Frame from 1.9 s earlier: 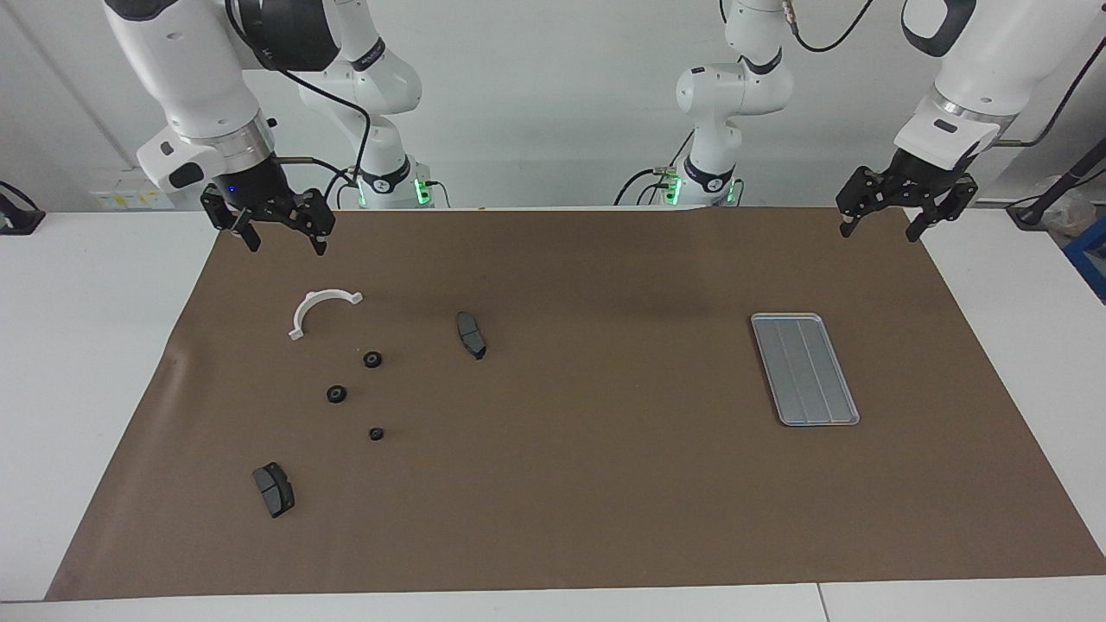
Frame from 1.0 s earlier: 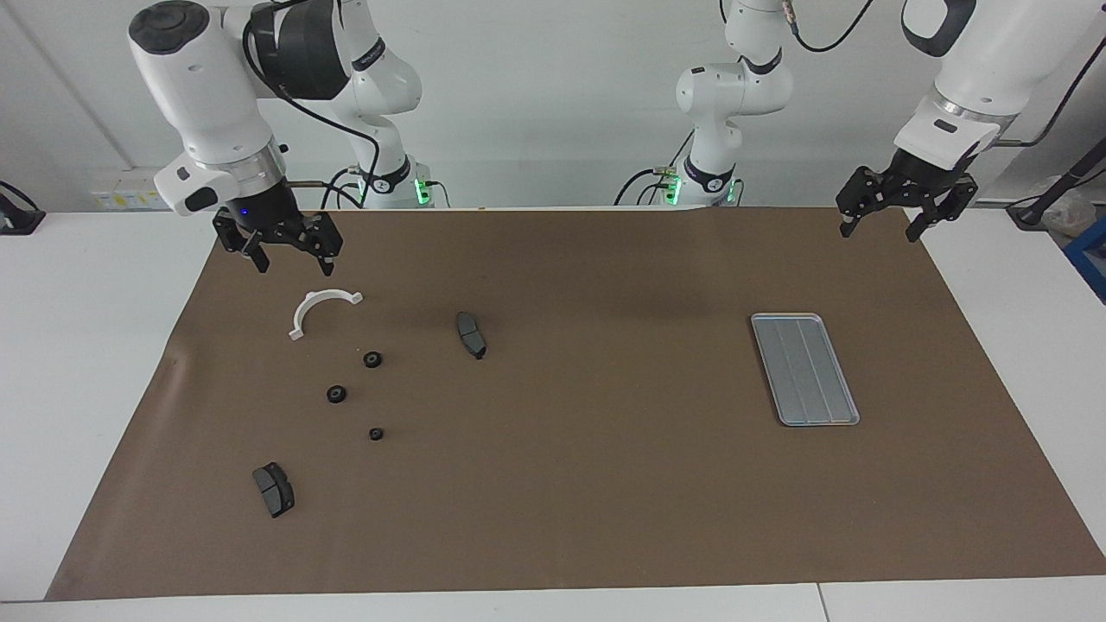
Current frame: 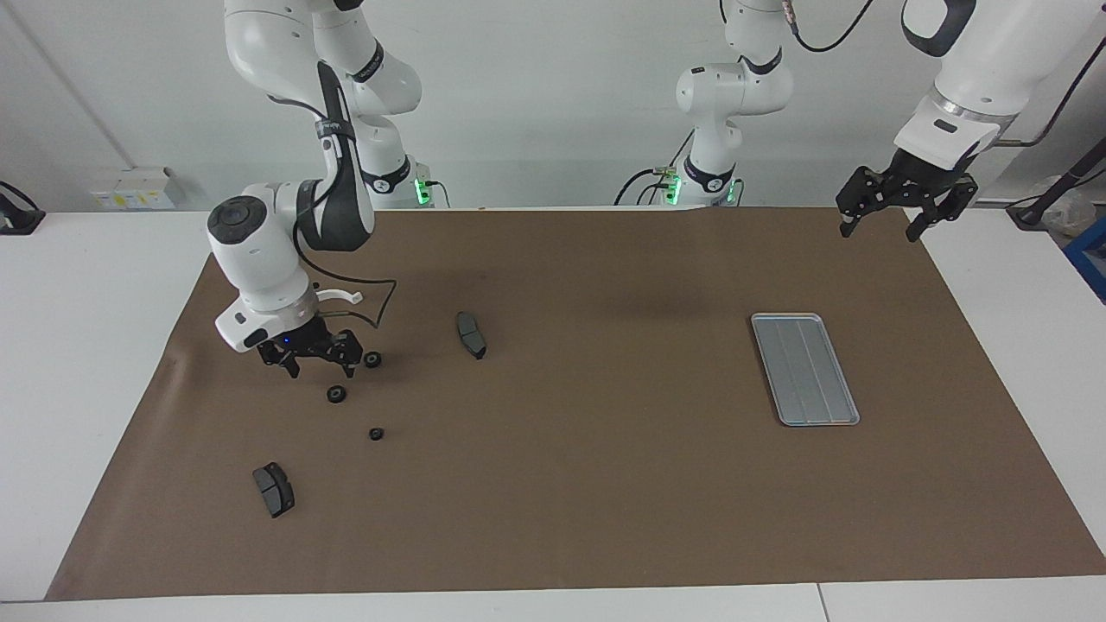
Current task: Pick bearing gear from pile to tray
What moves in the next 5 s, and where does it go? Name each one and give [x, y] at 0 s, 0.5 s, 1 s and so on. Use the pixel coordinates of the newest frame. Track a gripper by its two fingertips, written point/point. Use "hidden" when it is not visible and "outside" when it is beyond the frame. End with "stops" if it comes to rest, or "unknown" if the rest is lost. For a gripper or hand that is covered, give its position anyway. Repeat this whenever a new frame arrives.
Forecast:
black bearing gear: [337, 394] [337, 394] [337, 394] [337, 394] [375, 381] [457, 360] [539, 350] [569, 350] [581, 351] stops
robot's left gripper: [852, 230]/[914, 233] [852, 230]/[914, 233] [852, 230]/[914, 233] [852, 230]/[914, 233] [852, 230]/[914, 233] [852, 230]/[914, 233] [852, 230]/[914, 233] [852, 230]/[914, 233] [842, 227]/[904, 231] [830, 236]/[892, 241] [714, 268]/[773, 269]
robot's right gripper: [297, 374]/[348, 374] [306, 393]/[355, 393] [314, 400]/[349, 400] [320, 401]/[338, 400] [353, 388]/[371, 387] [449, 367]/[467, 367] [528, 354]/[546, 354] [575, 359]/[592, 360] [556, 354]/[595, 357] [477, 355]/[526, 363] [396, 353]/[445, 355]

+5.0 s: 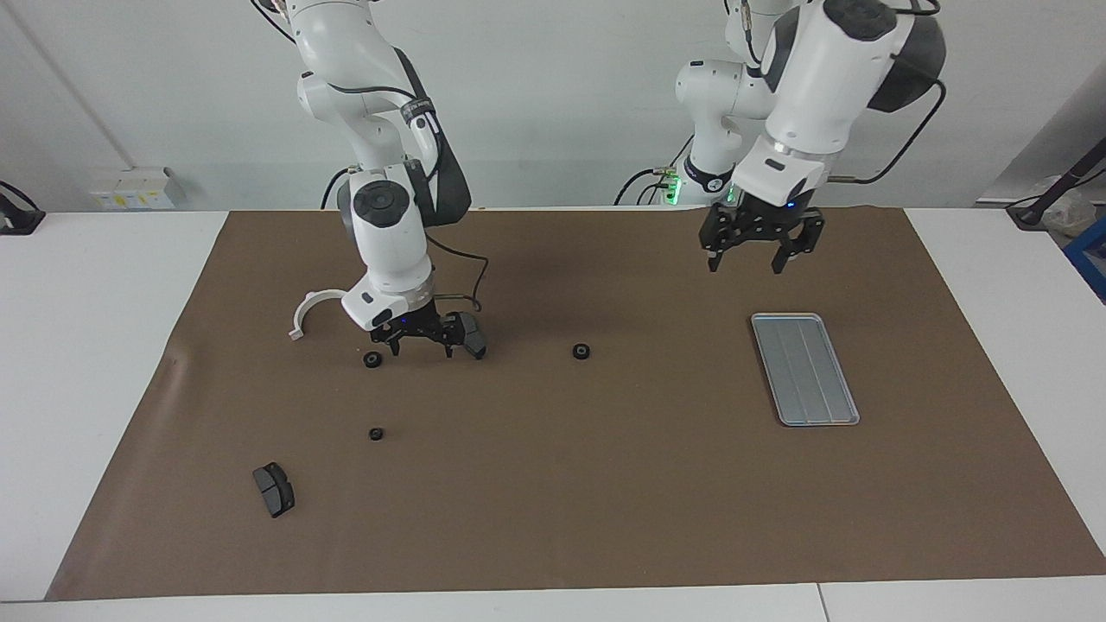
black bearing gear: [581, 351] [581, 351] [581, 351] [581, 351] [581, 351] [581, 351] [581, 351] [581, 351] [583, 351] [632, 357] [738, 365]
black bearing gear: [372, 359] [372, 359] [372, 359] [372, 359] [372, 359] [375, 358] [395, 354] [410, 351] [411, 351] [436, 346] [496, 338]
robot's left gripper: [723, 265]/[782, 267] [622, 318]/[676, 315] [581, 372]/[629, 367] [569, 364]/[614, 360] [570, 360]/[609, 357] [568, 357]/[601, 356] [567, 357]/[595, 356] [570, 357]/[593, 357] [573, 358]/[589, 358] [601, 365]/[618, 365] [750, 373]/[769, 374]
robot's right gripper: [399, 353]/[448, 355] [353, 359]/[400, 355] [348, 356]/[395, 351] [350, 362]/[391, 358] [357, 363]/[387, 360] [365, 363]/[382, 362] [391, 357]/[409, 356] [402, 355]/[420, 354] [403, 355]/[421, 354] [415, 352]/[433, 351] [495, 340]/[512, 340]

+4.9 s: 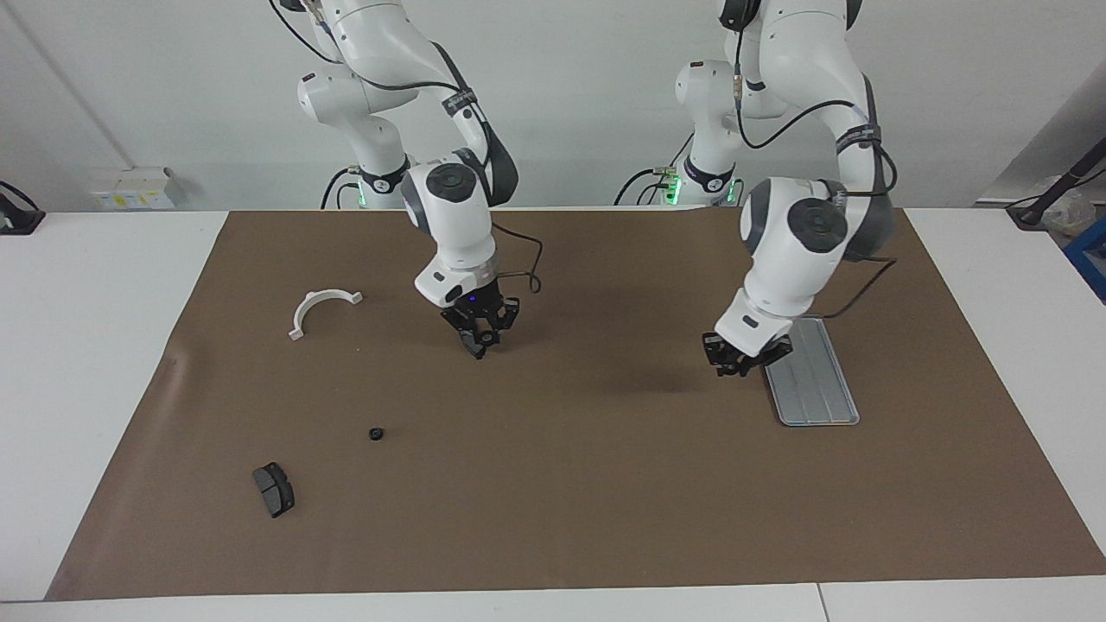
black bearing gear: [731, 366] [764, 360] [796, 354] [807, 345] stops
black bearing gear: [487, 337] [530, 344] [573, 351] stops
robot's left gripper: [723, 372]/[742, 372] [810, 371]/[828, 373] [793, 359]/[810, 360] [806, 348]/[823, 350] [803, 347]/[842, 352] [722, 354]/[771, 356] [587, 331]/[635, 329] [552, 356]/[596, 354] [554, 356]/[590, 353] [556, 353]/[586, 351] [562, 350]/[584, 349]
robot's right gripper: [479, 342]/[496, 341] [557, 346]/[574, 347] [564, 354]/[585, 354] [513, 370]/[560, 374] [407, 401]/[458, 403] [364, 424]/[414, 423] [348, 436]/[395, 433] [363, 438]/[386, 437] [368, 438]/[381, 437] [369, 439]/[382, 438] [362, 429]/[376, 428]

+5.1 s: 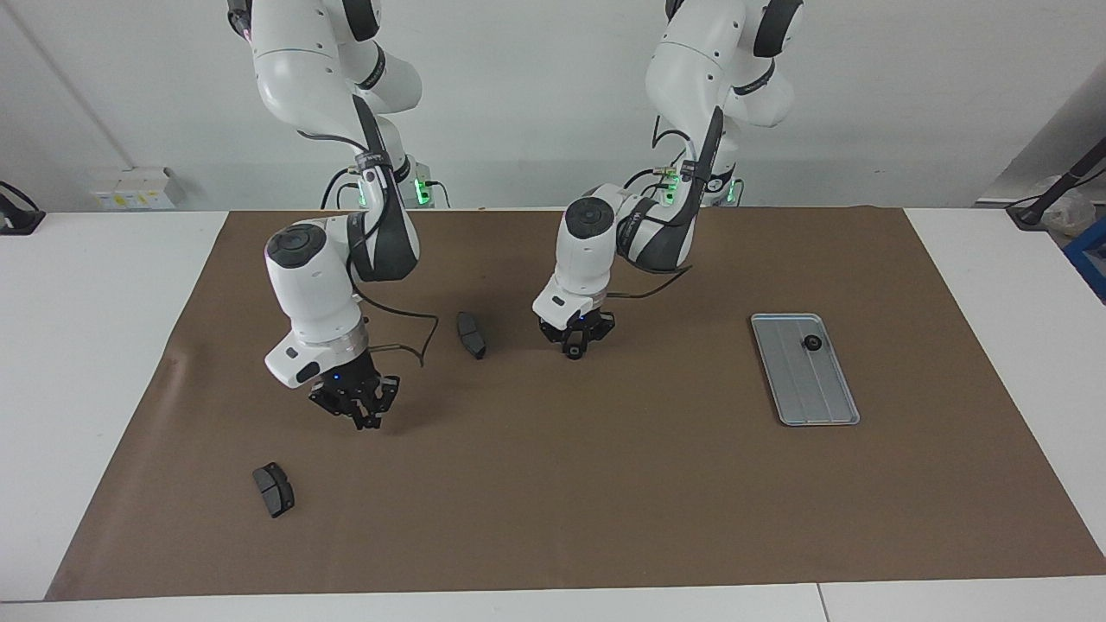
black bearing gear: [574, 351] [576, 354] [577, 356] [691, 376] [778, 377] [808, 375] [821, 373] stops
small black bearing gear: [368, 423] [370, 417] [372, 413] [442, 387] [512, 359] [545, 355] [562, 356] stops
robot's left gripper: [564, 350]/[582, 349] [565, 351]/[581, 350] [617, 373]/[635, 372] [755, 374]/[773, 375] [814, 368]/[832, 369] [817, 367]/[834, 368] [813, 370]/[848, 372] [742, 371]/[788, 372] [600, 347]/[639, 344] [547, 362]/[581, 359] [548, 364]/[576, 362]
robot's right gripper: [361, 426]/[374, 425] [362, 422]/[376, 421] [387, 403]/[401, 402] [495, 367]/[508, 367] [550, 357]/[562, 357] [552, 362]/[575, 362] [487, 373]/[538, 377] [364, 362]/[420, 372] [268, 280]/[329, 290] [258, 236]/[317, 246] [261, 229]/[322, 238]

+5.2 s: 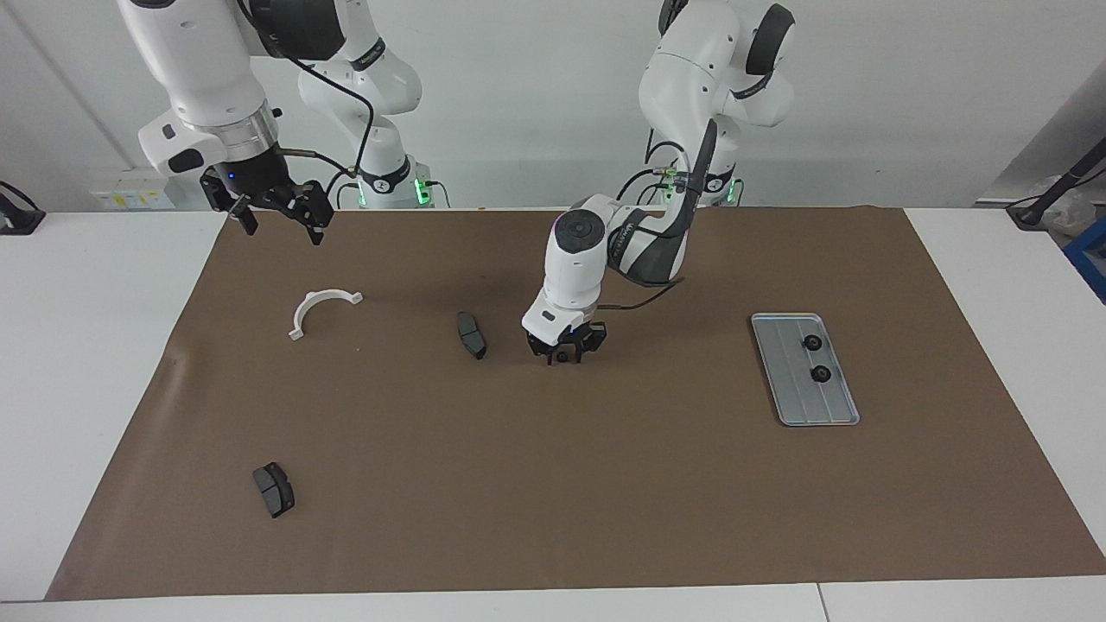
small black bearing gear: [562, 356] [562, 356] [562, 356] [581, 361] [684, 375] [808, 362] [803, 358] [792, 359] [780, 361] stops
robot's left gripper: [549, 363]/[576, 360] [550, 360]/[571, 358] [555, 360]/[567, 359] [616, 380]/[628, 378] [756, 363]/[769, 363] [807, 364]/[820, 364] [796, 360]/[808, 360] [781, 360]/[793, 361] [776, 358]/[802, 360] [813, 308]/[841, 311] [836, 247]/[874, 251]

